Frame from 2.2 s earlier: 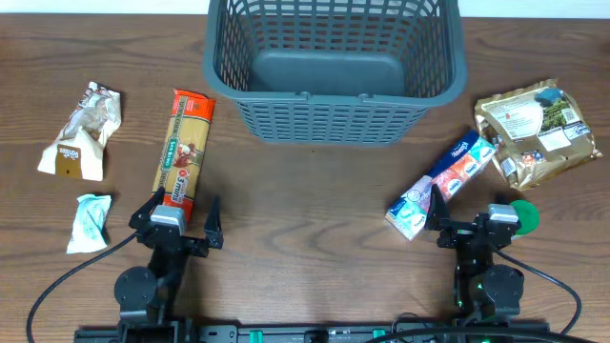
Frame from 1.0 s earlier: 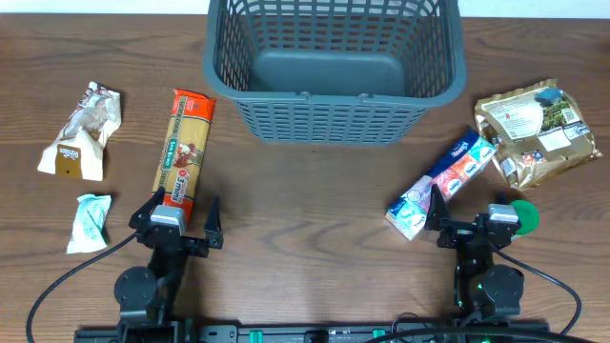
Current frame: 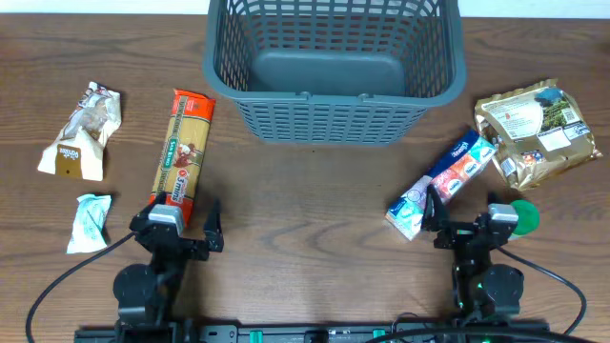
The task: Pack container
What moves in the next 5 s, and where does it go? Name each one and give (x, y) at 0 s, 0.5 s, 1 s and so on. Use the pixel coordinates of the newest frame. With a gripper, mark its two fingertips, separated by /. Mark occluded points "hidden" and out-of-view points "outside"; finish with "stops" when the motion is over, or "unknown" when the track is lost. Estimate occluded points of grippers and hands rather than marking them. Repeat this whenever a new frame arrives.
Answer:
colourful tissue multipack: (441, 184) (441, 184) (441, 184) (441, 184) (441, 184) (442, 183) (445, 175) (475, 143) (543, 91) (498, 43) (357, 5)
robot's left gripper: (166, 194)/(216, 200) (162, 192)/(212, 193) (151, 175)/(203, 180) (142, 173)/(196, 182) stops
robot's right gripper: (437, 188)/(485, 193) (443, 173)/(495, 181) (458, 155)/(513, 172) (458, 145)/(501, 174) (439, 162)/(472, 193) (435, 176)/(457, 196) (440, 185)/(443, 187) (493, 127)/(496, 130) (542, 78)/(547, 80) (475, 9)/(480, 5) (361, 2)/outside

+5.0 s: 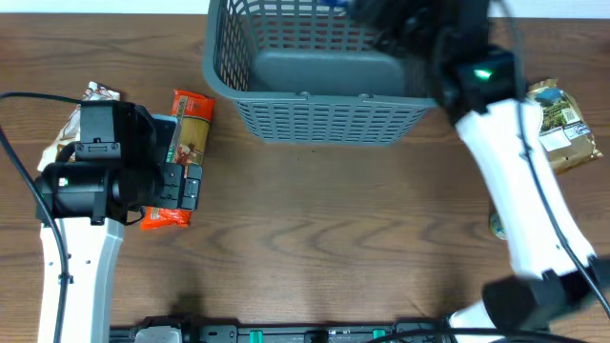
colourful tissue multipack: (357, 5) (319, 72) (324, 90) (322, 99) stops
gold foil pouch: (536, 132) (536, 132) (536, 132) (536, 132) (536, 132) (535, 132) (533, 132) (533, 131) (534, 127) (535, 120) (547, 80)
robot's right gripper: (361, 2)/outside (322, 85)/(323, 81) (319, 95)/(328, 65) (412, 5)/outside (604, 90)/outside (553, 126)/(573, 169) (524, 139)/(541, 178) (521, 147)/(533, 173) (531, 156)/(531, 157) (525, 155)/(526, 156) (584, 103)/(585, 103)

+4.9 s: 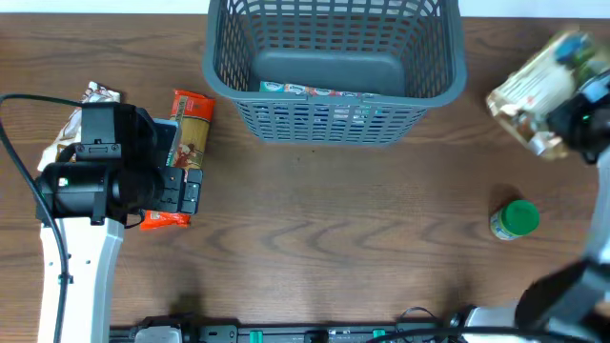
gold foil pouch: (553, 93) (524, 29) (367, 14) (309, 35) (305, 58) (310, 61) stops
robot's right gripper: (567, 118)/(568, 118) (544, 42)/(544, 42) outside (353, 26)/(353, 26) (338, 57)/(338, 57) (331, 68)/(344, 48) outside (574, 112)/outside (518, 168)/(557, 209) (496, 197)/(529, 235) (491, 204)/(521, 242)

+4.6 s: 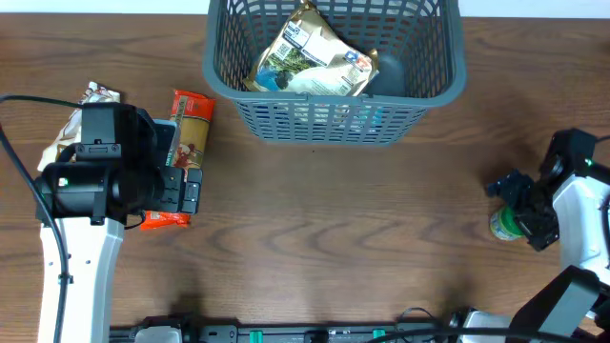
green-lidded jar: (514, 220) (514, 220) (514, 220) (514, 218) (513, 213) (518, 201) (529, 89) (440, 15) (396, 41) (390, 62) (389, 68)
robot's right gripper: (496, 199)/(529, 238) (488, 207)/(517, 244) (486, 206)/(515, 242) (491, 208)/(514, 236) (494, 212)/(512, 234) (504, 189)/(525, 211) (528, 67)/(565, 78) (410, 24)/(445, 4) (381, 69)/(406, 54) (382, 97)/(405, 84) (370, 100)/(408, 80)

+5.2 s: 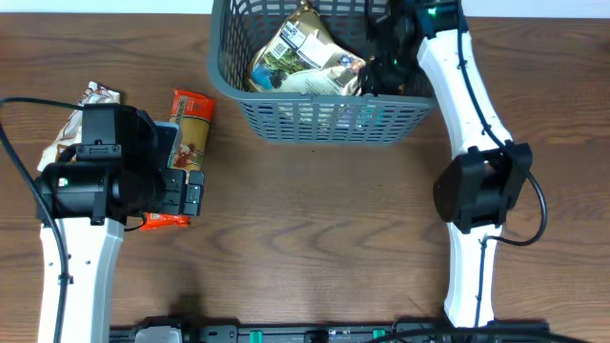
orange spaghetti packet: (181, 158) (181, 158) (181, 158) (181, 158) (181, 158) (181, 158) (183, 157) (175, 138) (157, 82) (200, 64) (258, 58)
robot's left gripper: (146, 183)/(199, 192) (146, 183)/(199, 192) (135, 171)/(192, 179) (146, 94)/(197, 107) (152, 118)/(196, 128) (159, 139)/(199, 147) (168, 155)/(195, 161) (174, 147)/(178, 148) (138, 69)/(144, 71) outside (331, 17)/(331, 23)
robot's right gripper: (372, 87)/(411, 68) outside (591, 40)/outside (554, 71)/(607, 106) (541, 67)/(593, 99) (545, 62)/(598, 93) (547, 61)/(599, 92) (546, 63)/(599, 93) (545, 64)/(600, 92) (543, 68)/(599, 96) (541, 75)/(597, 103)

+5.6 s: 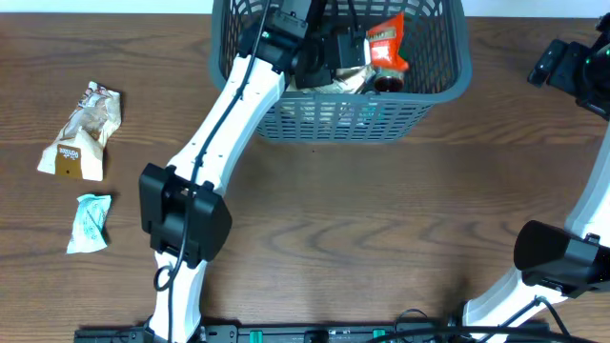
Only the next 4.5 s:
orange spaghetti packet: (329, 51) (322, 77) stops
cream and brown snack bag: (83, 134) (83, 134) (83, 134) (83, 134) (83, 134) (83, 134) (83, 134) (84, 135) (96, 105) (116, 55)
robot's left gripper: (328, 54)/(329, 63) (325, 39)/(335, 86) outside/(292, 37) (42, 40)/(115, 63) (29, 95)/(84, 107) (66, 120)/(109, 132) (64, 130)/(104, 141) (87, 143)/(96, 145) (111, 126)/(112, 126) (153, 31)/(154, 32)
robot's right gripper: (539, 79)/(596, 106) (539, 79)/(596, 105) (539, 80)/(596, 105) (539, 79)/(596, 104) (544, 67)/(600, 92) (550, 65)/(608, 91) (551, 66)/(608, 92) (551, 67)/(608, 93) (549, 71)/(608, 96) (548, 75)/(607, 99)

